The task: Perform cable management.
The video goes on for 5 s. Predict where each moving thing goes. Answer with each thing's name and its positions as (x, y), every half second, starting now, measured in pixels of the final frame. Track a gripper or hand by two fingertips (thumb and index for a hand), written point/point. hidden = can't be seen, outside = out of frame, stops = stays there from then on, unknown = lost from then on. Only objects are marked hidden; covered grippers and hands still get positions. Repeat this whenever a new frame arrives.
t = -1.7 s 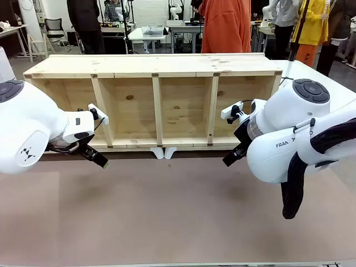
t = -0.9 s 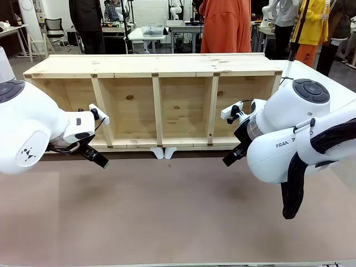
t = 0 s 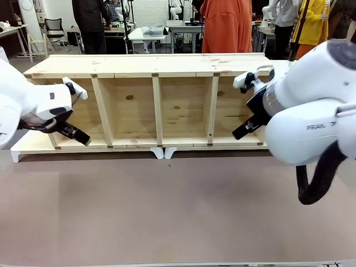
black power cable with plug: hidden hidden (294, 100) (294, 100) (294, 100) (294, 100) (294, 100) (294, 100) (294, 100) (294, 100) (276, 65)
robot's left gripper: (89, 145)/(69, 133) (70, 115)/(46, 103) (38, 87)/(7, 77) (34, 84)/(2, 74) stops
robot's right gripper: (256, 124)/(235, 137) (278, 104)/(253, 118) (300, 85)/(269, 98) (305, 81)/(273, 95) stops

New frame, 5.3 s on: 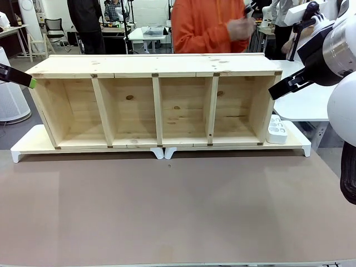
black power cable with plug: (249, 12) (130, 40) (82, 18) (107, 17) hidden hidden hidden hidden hidden hidden (141, 157)
human hand: (249, 18)/(254, 22) (133, 39)/(133, 43) (84, 19)/(80, 22) (98, 6)/(105, 12) outside outside outside outside outside outside outside

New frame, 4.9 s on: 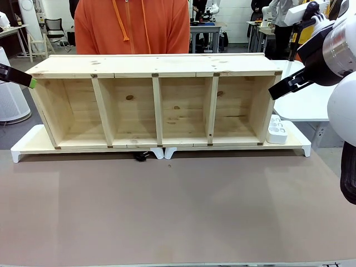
black power cable with plug: (140, 156) (144, 161) (138, 166) (134, 174) stops
robot's right gripper: (305, 81)/(273, 95) (305, 81)/(273, 95) (305, 81)/(273, 95) (305, 81)/(273, 95) (305, 81)/(273, 95) (293, 85)/(263, 100) (248, 95)/(224, 111) (199, 119)/(185, 137) (173, 129)/(163, 147) (162, 140)/(152, 158) (161, 139)/(151, 157)

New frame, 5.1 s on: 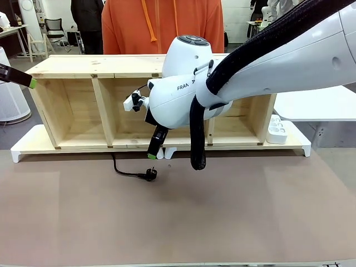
robot's right gripper: (161, 139)/(151, 157) (161, 139)/(151, 157) (161, 139)/(151, 157) (159, 140)/(150, 158) (149, 141)/(140, 158) (142, 153)/(134, 170) (136, 162)/(130, 178) (138, 171)/(134, 187) (145, 169)/(141, 186) (146, 170)/(141, 187) (145, 173)/(141, 185)

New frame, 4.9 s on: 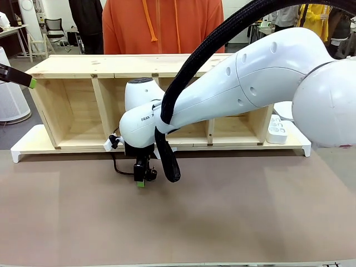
black power cable with plug: (135, 174) (135, 174) (135, 174) (135, 173) (140, 162) (149, 159) (157, 155) (159, 154) stops
robot's right gripper: (146, 171)/(140, 186) (144, 177)/(142, 183) (145, 177)/(144, 179) (144, 175)/(143, 178) (149, 165)/(147, 168) (158, 161)/(156, 165) (163, 155)/(161, 158) (167, 151)/(165, 155) (170, 153)/(168, 157) stops

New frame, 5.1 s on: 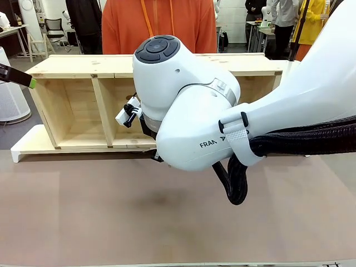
black power cable with plug: (161, 154) (176, 145) (199, 140) (214, 139) (228, 137) (236, 137) (239, 131) (238, 131) (243, 130) (251, 125) (247, 124)
robot's right gripper: (170, 153)/(167, 157) (183, 148)/(180, 153) (230, 143)/(226, 147) (256, 138)/(251, 142) (288, 136)/(282, 139) (302, 135)/(296, 137) (307, 123)/(301, 125) (305, 123)/(300, 126) (314, 122)/(309, 124) (328, 114)/(322, 115) (312, 101)/(307, 101)

